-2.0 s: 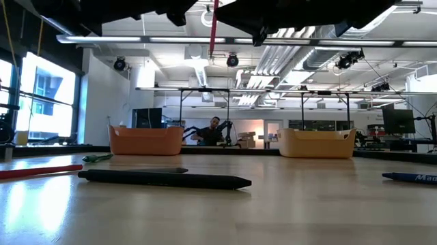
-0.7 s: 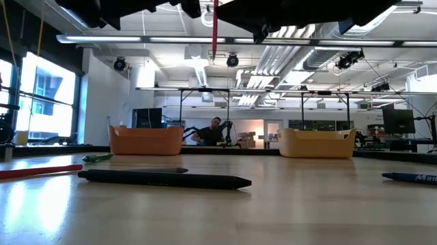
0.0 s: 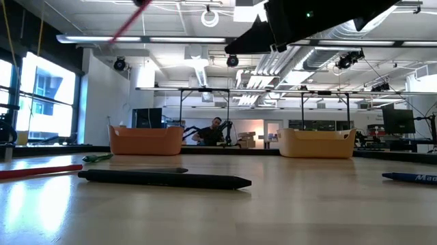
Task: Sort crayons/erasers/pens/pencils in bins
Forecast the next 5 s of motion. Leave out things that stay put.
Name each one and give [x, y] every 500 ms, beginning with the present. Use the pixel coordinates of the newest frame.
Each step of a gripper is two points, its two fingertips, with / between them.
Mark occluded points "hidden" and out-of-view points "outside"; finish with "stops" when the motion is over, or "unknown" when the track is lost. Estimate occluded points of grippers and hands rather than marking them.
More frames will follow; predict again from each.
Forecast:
green pen: [98, 158] [98, 158] [98, 158] [98, 158] [98, 158] [98, 158] [98, 158] [99, 158] [102, 157] [107, 157] [116, 155]
robot's left gripper: outside [50, 4]/[50, 3] outside outside outside outside [89, 85]/[89, 85] [108, 125]/[113, 124] [90, 160]/[97, 162] [91, 165]/[91, 166] [99, 160]/[98, 161]
robot's right gripper: [226, 50]/[228, 51] [229, 58]/[230, 58] [230, 58]/[230, 58] [229, 57]/[229, 57] [230, 59]/[230, 59] [233, 49]/[233, 49] [244, 60]/[244, 60] [248, 57]/[248, 57] [248, 59]/[248, 59] [248, 59]/[248, 59] [247, 88]/[247, 88]

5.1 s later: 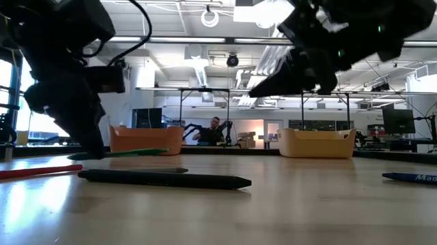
green pen: [118, 154] [165, 88] [197, 36] [198, 19] [203, 13] [214, 59] [227, 146] [229, 169] [221, 168] [224, 164] [237, 135]
robot's left gripper: [103, 158]/[103, 158] [162, 106]/[161, 106] [189, 41]/[189, 40] [192, 24]/[192, 23] [196, 15]/[196, 14] [198, 16]/[197, 16] [192, 35]/[192, 35] [158, 53]/[158, 53] [156, 57]/[156, 57] stops
robot's right gripper: [249, 94]/[249, 94] [248, 83]/[248, 83] [231, 24]/[230, 34] outside/[222, 11] outside outside [221, 25]/[221, 25] [263, 100]/[259, 104] [260, 172]/[254, 167] [255, 172]/[254, 170] [260, 150]/[259, 149]

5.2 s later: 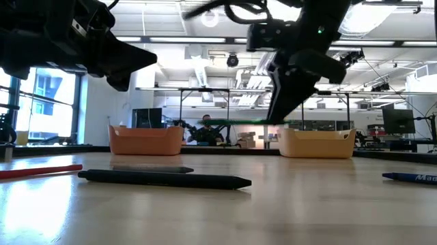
green pen: [242, 122] [280, 125] [318, 129] hidden hidden hidden hidden hidden hidden hidden hidden
gray crayon: [153, 169] [157, 167] [160, 165] [163, 165] [164, 164] [165, 163] [165, 163] [164, 164] [158, 164] [162, 152] [162, 140]
robot's left gripper: [156, 57]/[156, 57] [154, 56]/[154, 56] [154, 56]/[154, 56] [153, 55]/[153, 55] [156, 69]/[156, 69] [158, 133]/[157, 133] [169, 152]/[166, 155] [147, 168]/[144, 170] [135, 173]/[134, 174] [144, 152]/[143, 152] [156, 145]/[155, 146]
robot's right gripper: [270, 124]/[269, 123] [318, 102]/[318, 100] [327, 129]/[327, 128] [330, 140]/[330, 137] [322, 121]/[323, 118] [281, 90]/[281, 90] [278, 78]/[278, 78] stops

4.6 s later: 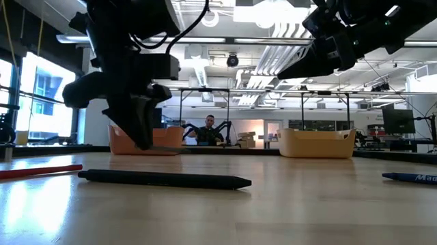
gray crayon: [163, 149] [162, 138] [161, 126] [150, 120] [150, 130] hidden hidden hidden hidden hidden hidden
robot's left gripper: [148, 148]/[147, 149] [159, 143]/[158, 143] [162, 118]/[162, 119] [142, 118]/[143, 118] [149, 129]/[149, 129] [148, 136]/[148, 137] [146, 128]/[147, 130] [156, 109]/[156, 109] [108, 129]/[107, 129] [55, 125]/[55, 124] [34, 172]/[33, 172]
robot's right gripper: [278, 77]/[278, 77] [278, 77]/[278, 77] [278, 78]/[278, 78] [278, 78]/[278, 78] [278, 78]/[278, 78] [278, 78]/[278, 78] [278, 78]/[278, 78] [278, 78]/[278, 78] [282, 86]/[282, 86] [285, 78]/[285, 78] [289, 73]/[289, 73]

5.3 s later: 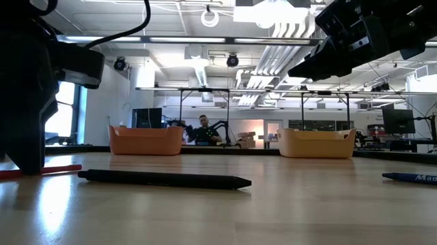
red pencil: [31, 171] [38, 170] [51, 155] [45, 134] [59, 149] [71, 159] [78, 174] [78, 174] [78, 174] [79, 175] [109, 174]
black pen: [165, 179] [165, 179] [165, 179] [165, 179] [165, 179] [165, 179] [165, 179] [165, 179] [165, 179] [146, 185] [142, 186]
robot's left gripper: [39, 173]/[35, 175] [61, 172]/[59, 173] [78, 157]/[77, 157] [65, 124]/[65, 124] [93, 144]/[93, 144] [115, 145]/[114, 145] [112, 141]/[112, 141] outside outside outside [64, 172]/[64, 172]
robot's right gripper: [289, 73]/[289, 73] [289, 73]/[289, 73] [289, 73]/[289, 73] [289, 74]/[289, 74] [289, 74]/[289, 74] [274, 93]/[274, 93] [241, 119]/[241, 120] [220, 122]/[217, 124] [224, 128]/[220, 130] [230, 134]/[224, 135] [224, 114]/[215, 119]

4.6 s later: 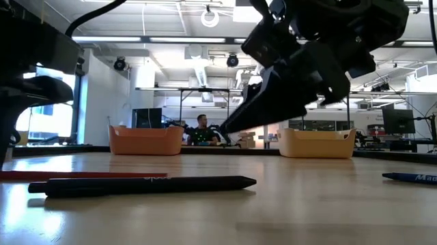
red pencil: [79, 176] [116, 173] [153, 171] [163, 171] [165, 170] [164, 163] [161, 151] [159, 143] [140, 134] [113, 127] hidden
robot's left gripper: [3, 187]/[2, 187] [74, 170]/[74, 170] [97, 166]/[97, 166] [97, 165]/[97, 165] [94, 146]/[84, 149] [104, 149]/[90, 156] [111, 150]/[98, 156] [117, 152]/[111, 154] [109, 155]/[108, 155] [9, 93]/[8, 93] outside
robot's right gripper: [229, 129]/[222, 131] [226, 125]/[217, 128] [231, 175]/[223, 169] [234, 180]/[232, 179] [229, 176]/[229, 175] [223, 168]/[223, 167] [216, 155]/[215, 155] [214, 150]/[214, 149] [214, 142]/[212, 142] [241, 86]/[240, 85] [243, 92]/[243, 92]

